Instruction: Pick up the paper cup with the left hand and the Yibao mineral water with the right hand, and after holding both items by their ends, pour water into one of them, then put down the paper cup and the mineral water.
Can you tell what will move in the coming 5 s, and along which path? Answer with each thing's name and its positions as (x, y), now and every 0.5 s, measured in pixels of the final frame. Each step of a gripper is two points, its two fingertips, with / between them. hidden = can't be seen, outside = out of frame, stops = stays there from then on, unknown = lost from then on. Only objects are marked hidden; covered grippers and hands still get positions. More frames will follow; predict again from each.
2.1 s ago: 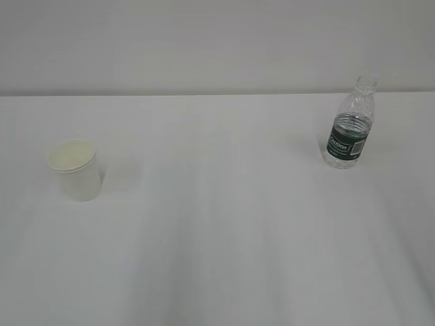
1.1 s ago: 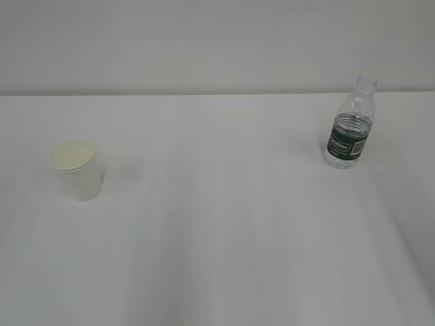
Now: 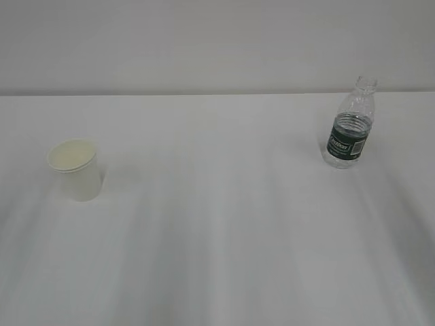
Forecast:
robot's left gripper: outside outside outside outside outside/(8, 149) (1, 143)/(24, 148) (5, 142)/(28, 149) stops
robot's right gripper: outside outside outside (430, 131)/outside (416, 147)/outside (398, 177)/(432, 174) (388, 172)/(421, 170) (372, 169)/(402, 166) (358, 162)/(386, 160) (365, 156)/(394, 156) (349, 158)/(389, 156)

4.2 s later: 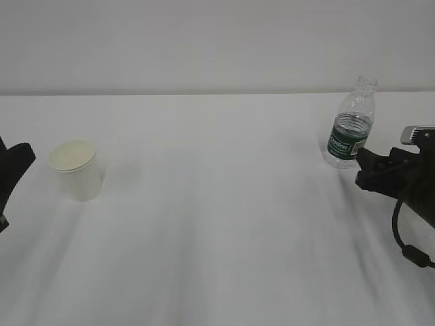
robot's left gripper: (5, 141)/(28, 148) (5, 141)/(28, 148) (5, 141)/(28, 148) (5, 141)/(28, 148) (5, 141)/(28, 148) (5, 141)/(28, 148) (7, 147)/(38, 156) stops
robot's right gripper: (362, 156)/(391, 156) (354, 158)/(387, 156) (348, 154)/(387, 151) (340, 159)/(378, 157) (334, 151)/(370, 150) (332, 146)/(368, 144) (330, 148)/(365, 147) (330, 140)/(364, 139) (328, 135)/(363, 134) (332, 131)/(366, 131) (329, 144)/(363, 143)

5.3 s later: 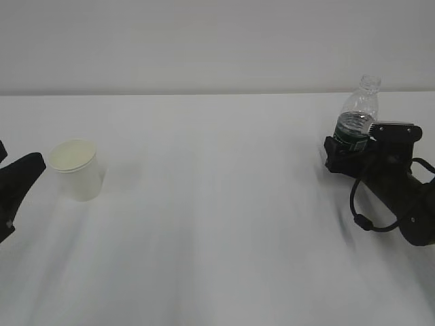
clear water bottle with green label: (355, 124) (355, 124) (355, 124) (356, 123) (357, 123) (357, 122) (356, 122) (352, 123) (359, 127) (361, 134) (368, 121)
robot's left gripper: (7, 148)/(38, 157) (7, 148)/(38, 157) (7, 148)/(38, 157) (7, 148)/(38, 157) (7, 148)/(38, 157) (7, 147)/(38, 157) (7, 147)/(38, 157) (8, 149)/(39, 159) (8, 149)/(39, 159) (5, 148)/(37, 158) (13, 160)/(41, 168)
robot's right gripper: (329, 144)/(363, 144) (329, 143)/(363, 143) (331, 136)/(364, 137) (333, 136)/(362, 137) (335, 136)/(360, 137) (336, 136)/(359, 137) (336, 136)/(359, 136) (331, 136)/(353, 135) (337, 144)/(360, 143) (339, 154)/(363, 152) (344, 136)/(369, 133)

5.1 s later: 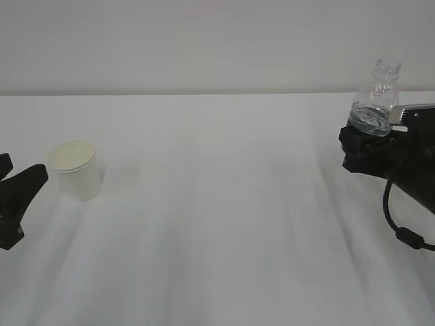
robot's left gripper: (15, 163)/(43, 171) (24, 187)/(51, 194) (28, 200)/(54, 208) (13, 188)/(40, 192) (12, 188)/(37, 191) (24, 186)/(42, 194) (56, 203)/(76, 214) (36, 200)/(71, 210) (28, 198)/(63, 205) (26, 185)/(68, 187) (44, 179)/(84, 181)
robot's right gripper: (345, 135)/(370, 132) (350, 127)/(376, 123) (345, 128)/(371, 124) stops

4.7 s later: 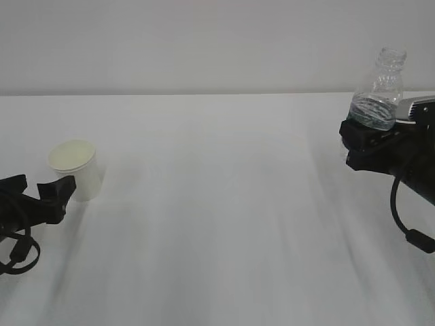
white paper cup: (76, 170) (76, 170) (78, 169) (82, 167) (83, 165) (85, 164) (87, 164) (88, 160) (89, 155) (89, 154) (95, 158)
robot's left gripper: (32, 181)/(74, 182) (48, 178)/(88, 181) (62, 181)/(99, 185) (69, 179)/(103, 182) (67, 170)/(101, 173) (77, 170)/(109, 173) (81, 167)/(111, 170) (84, 155)/(114, 158) (83, 154)/(113, 157) (83, 154)/(110, 157) (91, 155)/(115, 159)

